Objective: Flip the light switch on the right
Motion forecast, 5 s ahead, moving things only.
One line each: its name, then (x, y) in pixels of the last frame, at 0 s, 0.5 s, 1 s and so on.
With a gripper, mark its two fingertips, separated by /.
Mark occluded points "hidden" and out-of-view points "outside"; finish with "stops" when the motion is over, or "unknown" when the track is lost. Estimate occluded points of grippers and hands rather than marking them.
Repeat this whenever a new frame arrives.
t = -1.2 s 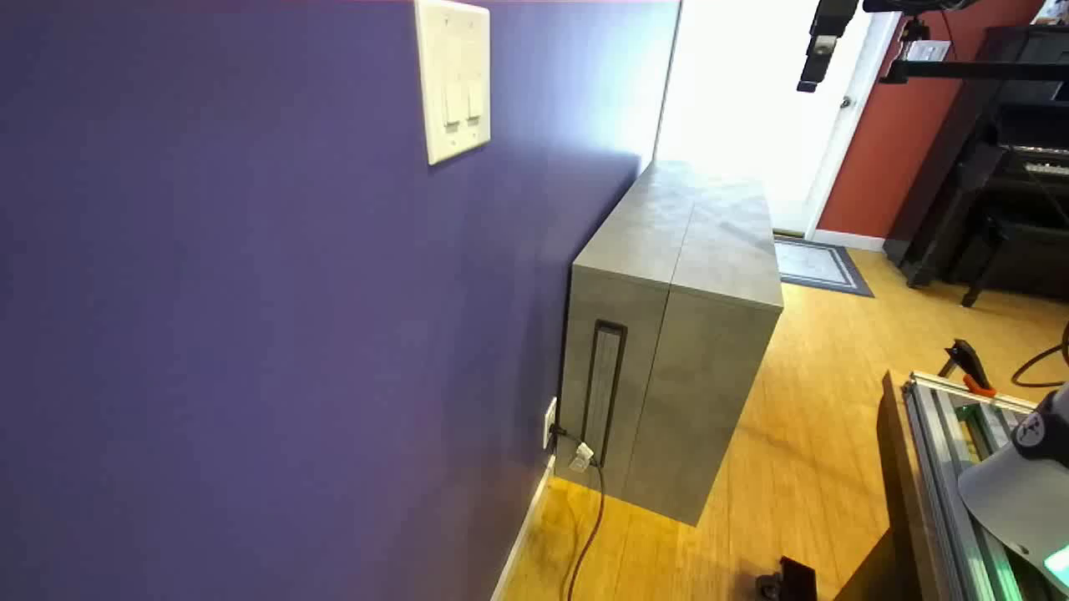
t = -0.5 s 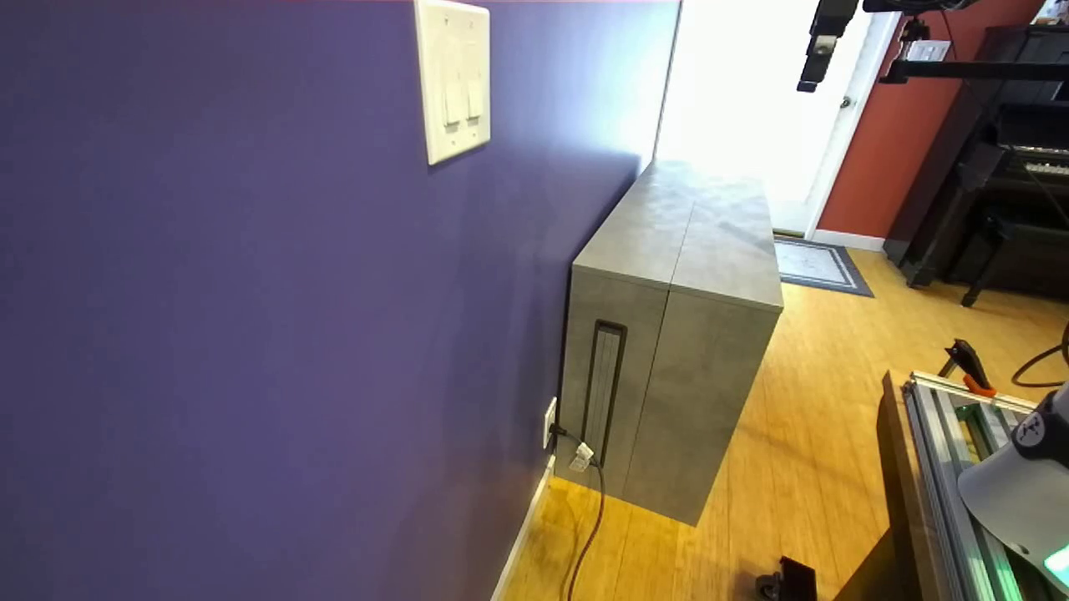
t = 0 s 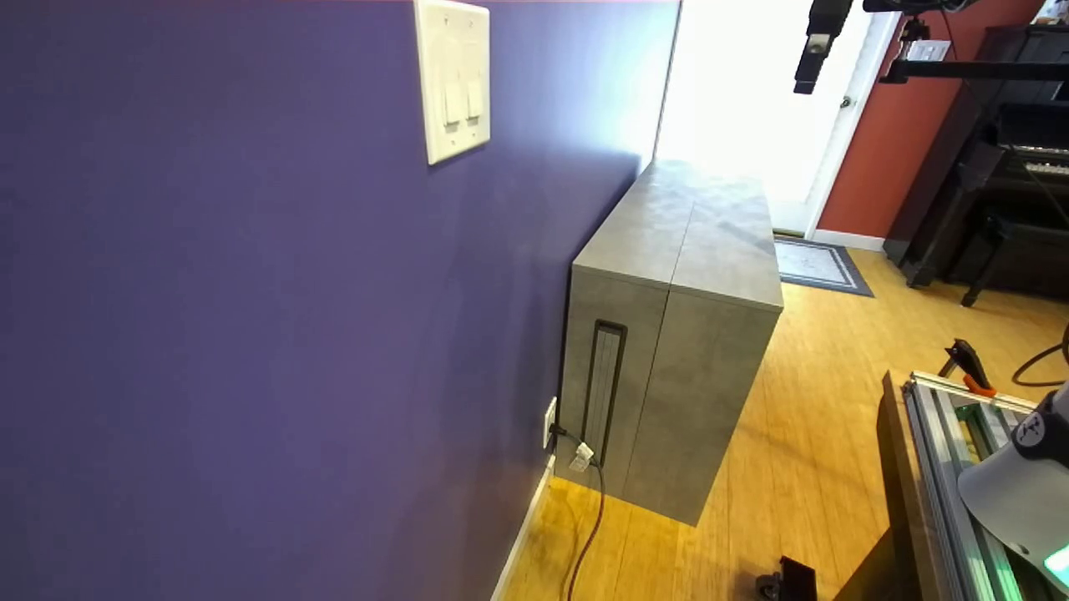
gripper: (800, 93)/(801, 82) (756, 103)/(724, 75) (688, 116)/(638, 64) (676, 114)/(626, 53) (634, 116)/(583, 39) (592, 142)/(539, 65) (569, 141)/(517, 65) (554, 133)/(501, 57) (544, 139)/(491, 64) (538, 142)/(485, 68) (535, 140)/(482, 64)

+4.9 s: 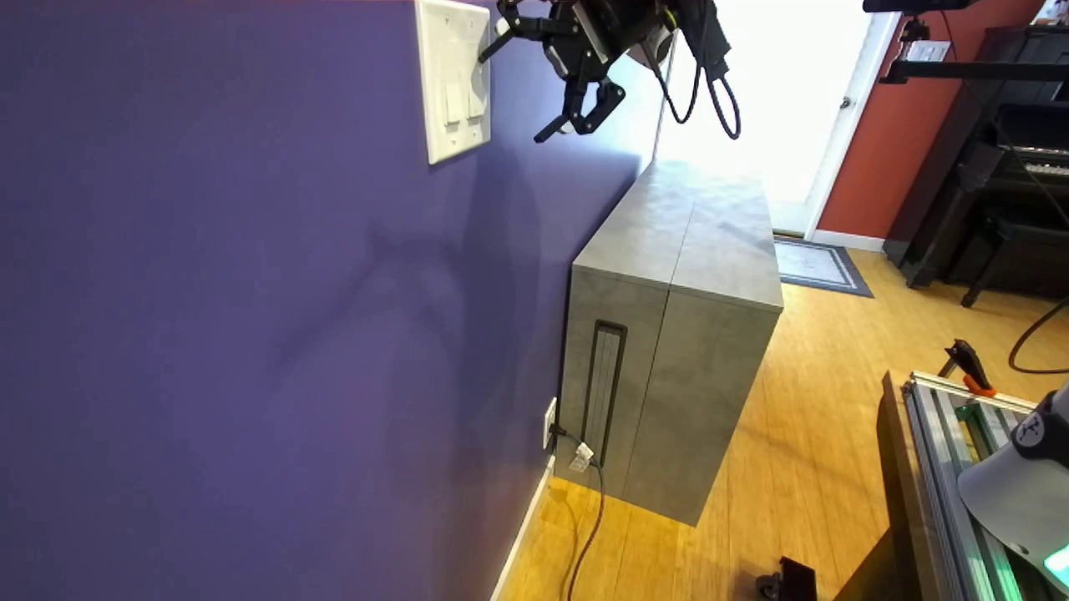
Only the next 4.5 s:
gripper: (535, 140)/(482, 64) (535, 141)/(482, 66) (535, 145)/(481, 71) (534, 152)/(481, 80) (534, 159)/(481, 88) (534, 160)/(480, 89) (550, 117)/(494, 42) (603, 100)/(540, 28) outside outside

